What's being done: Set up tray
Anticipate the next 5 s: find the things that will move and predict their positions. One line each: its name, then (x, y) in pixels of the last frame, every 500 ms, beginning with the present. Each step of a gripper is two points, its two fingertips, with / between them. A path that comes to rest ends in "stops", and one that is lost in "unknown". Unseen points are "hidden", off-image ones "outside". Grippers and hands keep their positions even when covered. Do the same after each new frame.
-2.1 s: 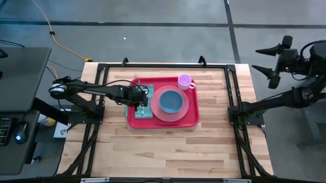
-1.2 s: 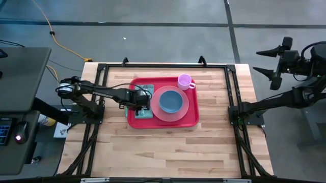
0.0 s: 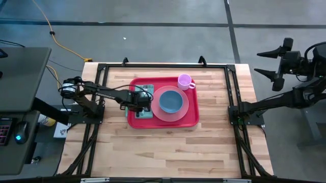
robot's left gripper: (138, 108)/(139, 108) (137, 107)/(142, 108) (137, 102)/(143, 103) (122, 94)/(129, 96) (121, 98)/(127, 100) (121, 100)/(126, 101) (123, 98)/(123, 98) (126, 101)/(126, 101) (127, 102)/(127, 102) (130, 101)/(130, 101) (130, 101)/(130, 101)

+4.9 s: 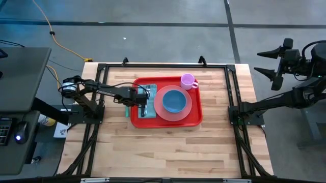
teal-handled spoon: (128, 103) (128, 103) (128, 103) (128, 104) (127, 104) (126, 104) hidden hidden hidden hidden (150, 96)
robot's left gripper: (130, 101)/(130, 101) (126, 101)/(127, 101) (122, 100)/(128, 101) (125, 103)/(130, 104) (126, 104)/(127, 104) (126, 102)/(127, 102) (136, 94)/(137, 94) (146, 91)/(147, 92) (149, 100)/(150, 100) (150, 98)/(151, 98) (151, 97)/(152, 98)

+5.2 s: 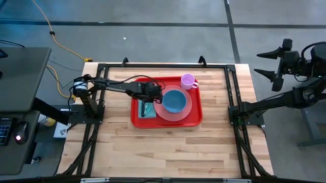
robot's left gripper: (150, 97)/(151, 98) (150, 99)/(151, 99) (151, 100)/(152, 100) (148, 99)/(155, 100) (144, 94)/(150, 96) (138, 72)/(143, 76) (117, 58)/(124, 62) (100, 62)/(105, 66) (105, 77)/(108, 81) (115, 99)/(115, 105) (114, 115)/(113, 121)
robot's right gripper: (250, 70)/(253, 57) (250, 70)/(253, 57) (250, 70)/(253, 57) (250, 70)/(253, 57) (250, 70)/(253, 57) (250, 70)/(253, 57) (253, 70)/(256, 57) (262, 67)/(265, 57) (266, 63)/(268, 54) (281, 60)/(279, 51) (284, 60)/(281, 50)

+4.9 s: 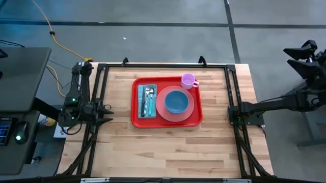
robot's left gripper: (113, 112)/(113, 118) (116, 113)/(116, 118) (117, 119)/(116, 125) (116, 132)/(113, 139) (119, 116)/(118, 124) (121, 105)/(121, 112) (122, 102)/(122, 108) (123, 102)/(122, 109) (125, 100)/(125, 107) (127, 97)/(128, 103) (127, 97)/(128, 103)
robot's right gripper: (284, 60)/(281, 50) (273, 64)/(271, 54) (275, 69)/(270, 58) (276, 69)/(271, 58) (281, 69)/(276, 57) (291, 75)/(287, 62) (277, 87)/(275, 74) (232, 92)/(230, 81) (214, 95)/(212, 87) (206, 95)/(208, 88) (205, 99)/(206, 92)

